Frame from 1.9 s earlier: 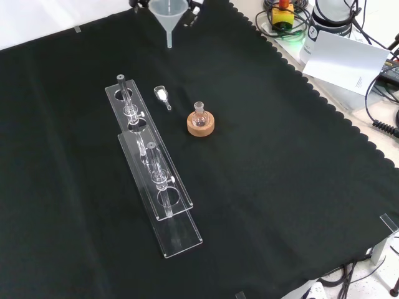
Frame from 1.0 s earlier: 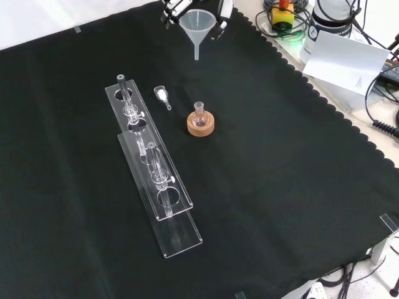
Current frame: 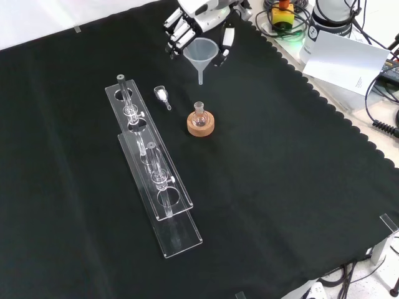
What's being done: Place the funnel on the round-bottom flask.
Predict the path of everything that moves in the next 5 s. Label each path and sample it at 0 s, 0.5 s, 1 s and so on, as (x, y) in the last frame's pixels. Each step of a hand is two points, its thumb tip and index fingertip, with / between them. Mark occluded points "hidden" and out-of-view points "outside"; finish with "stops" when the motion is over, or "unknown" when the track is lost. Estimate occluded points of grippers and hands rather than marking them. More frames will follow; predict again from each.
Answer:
translucent plastic funnel: (201, 56) (204, 63) (202, 68) (201, 74) (200, 76) (200, 78) stops
white five-fingered robot hand: (217, 65)/(172, 58) (220, 72)/(175, 66) (217, 76)/(173, 72) (216, 83)/(173, 78) (215, 85)/(173, 81) (214, 87)/(172, 83) (214, 89)/(172, 86) stops

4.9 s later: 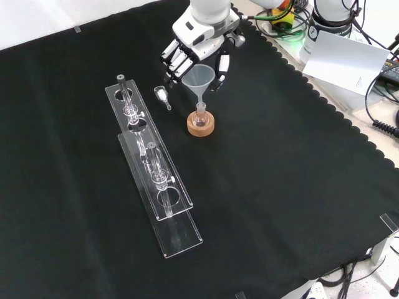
translucent plastic funnel: (198, 81) (197, 81) (197, 82) (198, 85) (193, 95) stops
white five-fingered robot hand: (213, 90)/(171, 87) (211, 90)/(169, 87) (211, 91)/(169, 87) (213, 92)/(171, 89) (212, 92)/(170, 93) (212, 91)/(169, 91) (213, 90)/(169, 89) (215, 91)/(169, 91) (212, 92)/(164, 92) (214, 95)/(166, 96) (216, 93)/(167, 98)

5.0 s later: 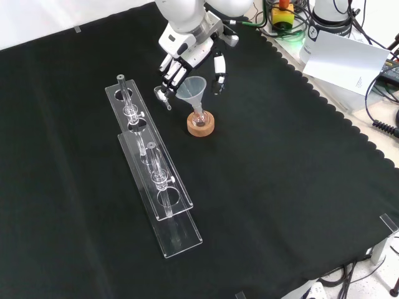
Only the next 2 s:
translucent plastic funnel: (192, 95) (196, 96) (196, 95) (198, 95) (200, 95)
white five-fingered robot hand: (216, 93)/(167, 98) (221, 93)/(173, 98) (222, 93)/(173, 98) (224, 91)/(176, 96) (226, 90)/(178, 95)

